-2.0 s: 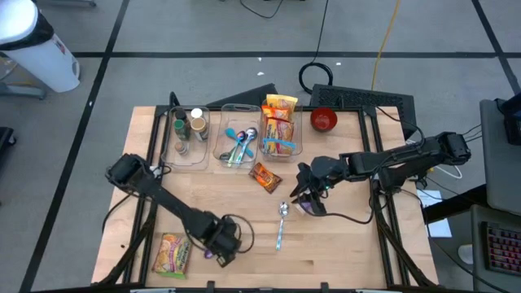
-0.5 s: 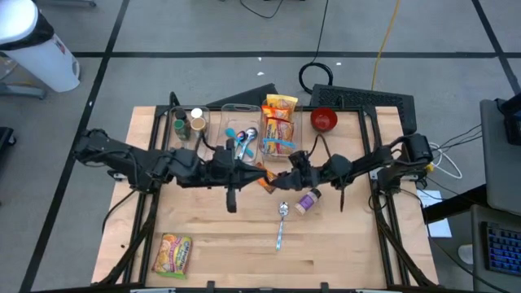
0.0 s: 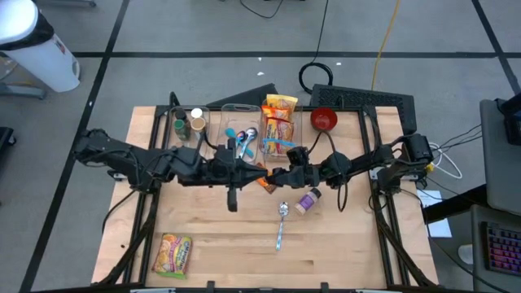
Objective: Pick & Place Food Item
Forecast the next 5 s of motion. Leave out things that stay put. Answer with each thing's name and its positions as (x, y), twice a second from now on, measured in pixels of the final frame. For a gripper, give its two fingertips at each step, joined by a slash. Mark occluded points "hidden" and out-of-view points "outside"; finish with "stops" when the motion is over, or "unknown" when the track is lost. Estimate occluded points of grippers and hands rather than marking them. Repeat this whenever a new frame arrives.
purple metallic spoon: (262, 171) (275, 168) (274, 168) (272, 165) (273, 163) (279, 165) (286, 175) (287, 177) (280, 166) (277, 160) (275, 156)
robot's left gripper: (268, 171)/(268, 171) (277, 171)/(277, 171) (277, 172)/(277, 172) (277, 171)/(277, 172) (278, 167)/(278, 170) (281, 152)/(280, 164) (270, 133)/(269, 146) (269, 140)/(272, 153) (276, 164)/(279, 176) (269, 168)/(272, 179) (265, 164)/(269, 174)
robot's right gripper: (276, 179)/(265, 180) (275, 179)/(266, 180) (273, 180)/(268, 180) (272, 180)/(271, 180) (272, 180)/(271, 180) (277, 172)/(277, 172) (292, 175)/(292, 175) (293, 187)/(293, 187) (287, 180)/(286, 180) (283, 173)/(283, 173) (281, 169)/(281, 169)

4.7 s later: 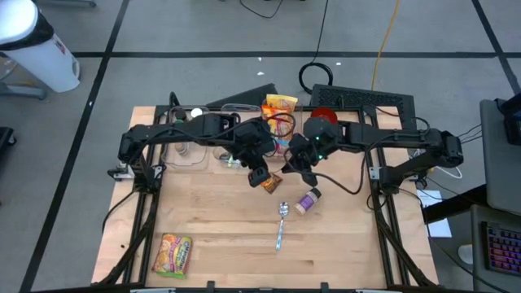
purple metallic spoon: (276, 157) (275, 155) (274, 154) (269, 152) (257, 146) (244, 138) (240, 137) (243, 139) (245, 141) stops
robot's left gripper: (266, 166)/(270, 177) (266, 165)/(269, 174) (268, 168)/(268, 168) (264, 167)/(264, 167) (256, 156)/(256, 156) (232, 124)/(232, 124) (237, 136)/(237, 136) (242, 140)/(242, 140) (243, 138)/(243, 138) (246, 146)/(246, 146) (247, 145)/(248, 145)
robot's right gripper: (282, 172)/(282, 172) (281, 169)/(281, 169) (281, 169)/(281, 169) (280, 172)/(279, 166) (285, 156)/(285, 148) (291, 138)/(293, 130) (293, 139)/(295, 133) (297, 143)/(299, 139) stops

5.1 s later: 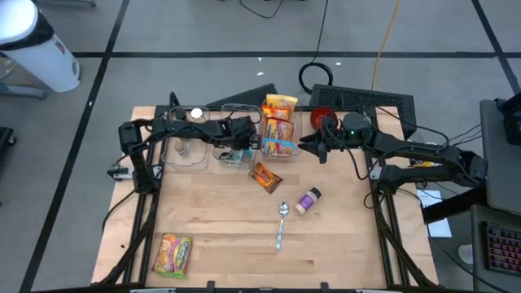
robot's left gripper: (247, 144)/(248, 144) (248, 143)/(254, 143) (256, 133)/(261, 133) (243, 116)/(245, 118) (220, 154)/(215, 165) (223, 166)/(219, 175) (246, 165)/(245, 172) (262, 167)/(262, 173) (262, 184)/(262, 191) (259, 171)/(259, 179) (255, 159)/(256, 168)
robot's right gripper: (298, 145)/(299, 140) (298, 146)/(299, 140) (298, 145)/(299, 140) (298, 145)/(300, 141) (296, 146)/(299, 143) (294, 153)/(296, 148) (288, 167)/(291, 162) (283, 169)/(285, 164) (285, 191)/(282, 183) (281, 191)/(279, 180) (280, 195)/(277, 182)

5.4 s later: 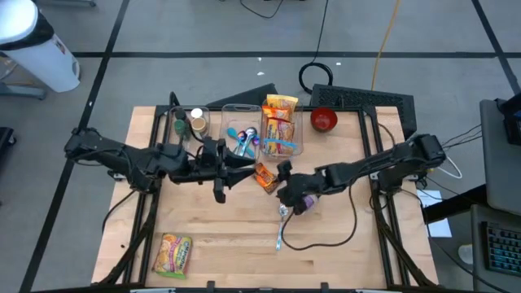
purple-labelled spice bottle: (308, 201) hidden hidden hidden hidden (317, 193) (315, 192) (316, 191) stops
robot's right gripper: (276, 195)/(272, 183) (279, 197)/(273, 187) (280, 190)/(275, 182) (281, 188)/(276, 180) (292, 184)/(288, 176) (285, 184)/(281, 176) (280, 189)/(275, 182) (280, 191)/(275, 185) (277, 189)/(274, 183) stops

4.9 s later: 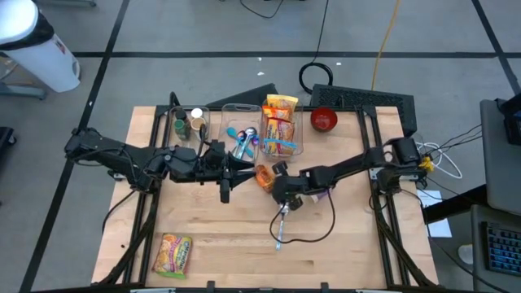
orange and brown snack packet: (266, 179) (270, 190) (263, 188) (260, 177) (261, 176) (261, 175) (261, 176) (260, 178) (260, 178) (260, 176) (255, 170)
robot's left gripper: (255, 165)/(257, 173) (255, 165)/(257, 173) (258, 168)/(260, 176) (260, 171)/(263, 179) (258, 163)/(261, 171) (259, 166)/(261, 175) (260, 167)/(262, 175) (259, 166)/(261, 175) (261, 173)/(261, 173) (262, 169)/(262, 170) (254, 163)/(254, 163)
robot's right gripper: (275, 186)/(275, 186) (275, 185)/(275, 185) (275, 184)/(275, 184) (268, 176)/(268, 176) (266, 176)/(266, 176) (266, 175)/(266, 175) (265, 175)/(265, 175) (265, 178)/(265, 178) (265, 179)/(265, 179) (265, 180)/(265, 177) (269, 164)/(269, 157)

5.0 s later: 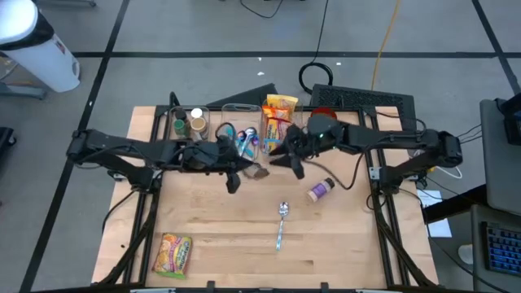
orange and brown snack packet: (255, 170) (231, 159) (208, 149) (189, 140) (187, 140) (185, 140) (185, 139) (187, 138) stops
robot's left gripper: (254, 163)/(254, 163) (216, 138)/(216, 138) (196, 138)/(196, 138) (188, 136)/(188, 136) (185, 138)/(185, 138) (180, 138)/(180, 138) (180, 138)/(180, 138) (184, 139)/(184, 139) (184, 138)/(184, 138) (183, 139)/(187, 138) (184, 134)/(190, 134)
robot's right gripper: (269, 164)/(269, 157) (274, 147)/(275, 140) (275, 153)/(276, 146) (274, 153)/(275, 148) (275, 154)/(276, 149) (275, 153)/(276, 148) (275, 149)/(276, 143) (276, 142)/(278, 137) stops

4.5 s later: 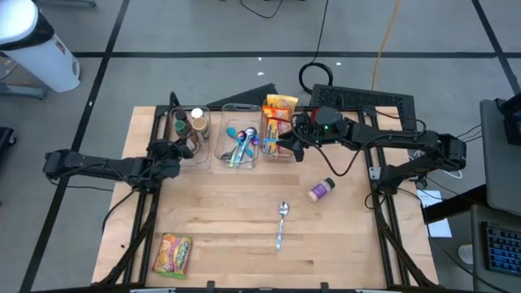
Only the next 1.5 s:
robot's left gripper: (183, 139)/(187, 138) (184, 134)/(190, 134) (180, 114)/(186, 116) (212, 133)/(212, 136)

